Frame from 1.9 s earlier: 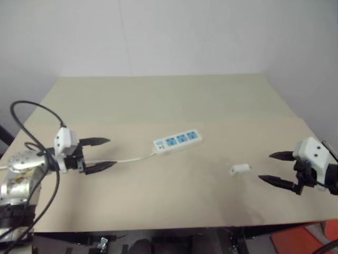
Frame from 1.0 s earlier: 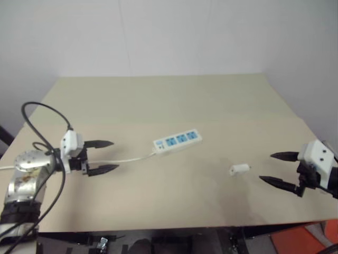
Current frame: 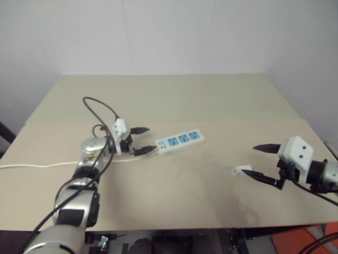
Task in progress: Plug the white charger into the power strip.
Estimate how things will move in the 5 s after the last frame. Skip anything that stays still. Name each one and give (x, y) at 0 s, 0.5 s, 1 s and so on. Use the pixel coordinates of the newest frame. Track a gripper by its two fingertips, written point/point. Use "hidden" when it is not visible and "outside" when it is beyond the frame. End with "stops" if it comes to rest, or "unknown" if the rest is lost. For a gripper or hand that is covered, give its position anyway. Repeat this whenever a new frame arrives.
white and blue power strip: (180, 141) (180, 141) (182, 140) (176, 151) (171, 161) (170, 161) (170, 161) (171, 158) (174, 162) (176, 164) (177, 165)
left gripper: (150, 129)/(157, 147) (156, 141)/(164, 158) (161, 139)/(170, 154) (154, 147)/(161, 164) (148, 155)/(154, 174) (152, 154)/(156, 174) (150, 153)/(154, 172) (149, 153)/(154, 170) (153, 155)/(156, 173) (155, 157)/(157, 175) (155, 157)/(158, 176)
right gripper: (252, 148)/(241, 170) (252, 154)/(238, 176) (241, 153)/(228, 174) (238, 156)/(225, 177) (233, 157)/(221, 177) (232, 157)/(221, 177) (234, 158)/(222, 178) (234, 157)/(223, 177) (241, 153)/(234, 172) (237, 159)/(235, 178) (236, 163)/(236, 183)

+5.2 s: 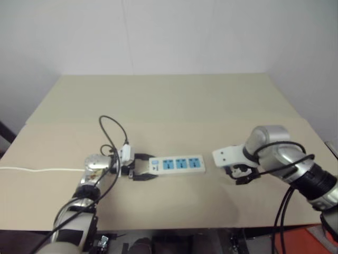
white charger: (242, 171) (235, 166) (215, 153) (178, 138) (168, 153) (166, 155) (166, 156) (166, 157) stops
right gripper: (236, 164)/(236, 184) (230, 164)/(229, 172) (211, 149)/(207, 156) (174, 129)/(171, 136) (164, 145)/(162, 153) (163, 147)/(161, 155) (162, 148)/(161, 156) (162, 149)/(161, 157) (160, 149)/(159, 157) (160, 149)/(158, 158) (161, 150)/(159, 161)

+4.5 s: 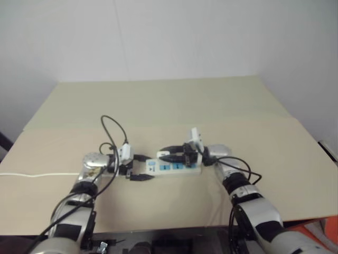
right gripper: (160, 149)/(158, 158) (161, 150)/(159, 161) (162, 151)/(159, 164) (163, 151)/(160, 168) (168, 150)/(165, 168) (164, 148)/(162, 166) (165, 151)/(162, 160) (163, 152)/(161, 161) (163, 152)/(161, 161) (163, 152)/(161, 163) (164, 150)/(162, 170)

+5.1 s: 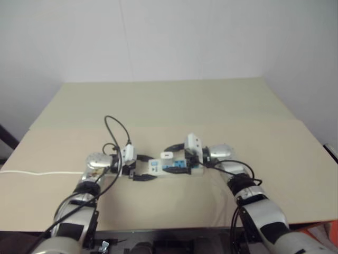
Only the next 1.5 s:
left gripper: (155, 159)/(157, 177) (140, 153)/(140, 176) (126, 153)/(126, 178) (114, 159)/(115, 184)
right gripper: (164, 150)/(162, 169) (183, 146)/(182, 167) (203, 146)/(201, 168) (225, 151)/(222, 174)

